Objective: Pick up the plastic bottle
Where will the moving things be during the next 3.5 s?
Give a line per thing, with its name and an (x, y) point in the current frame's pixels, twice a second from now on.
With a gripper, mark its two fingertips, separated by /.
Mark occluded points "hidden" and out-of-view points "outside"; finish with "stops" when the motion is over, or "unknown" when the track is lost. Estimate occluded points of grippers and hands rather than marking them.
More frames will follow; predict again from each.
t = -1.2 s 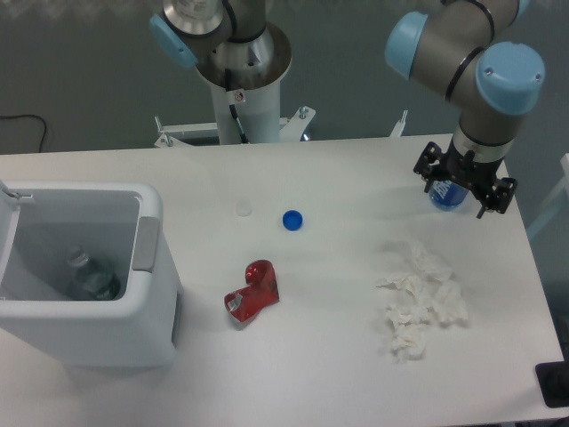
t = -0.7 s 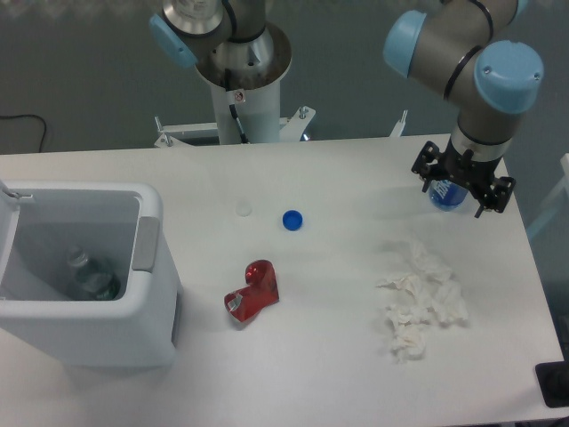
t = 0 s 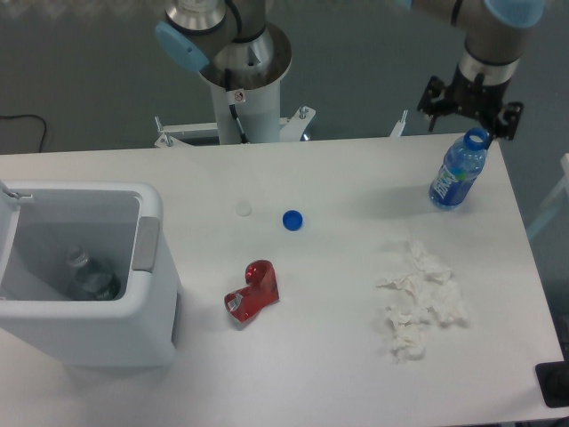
blue plastic water bottle: (457, 173) (457, 173) (458, 173) (459, 173) (456, 176) (448, 181) (439, 186) (435, 189)
gripper: (483, 143)/(433, 126) (498, 126)/(450, 111) (508, 142)/(459, 128) (496, 155)/(459, 144) (479, 151)/(473, 149) (469, 142)/(469, 142) (460, 153)/(460, 153) (438, 168)/(437, 168)

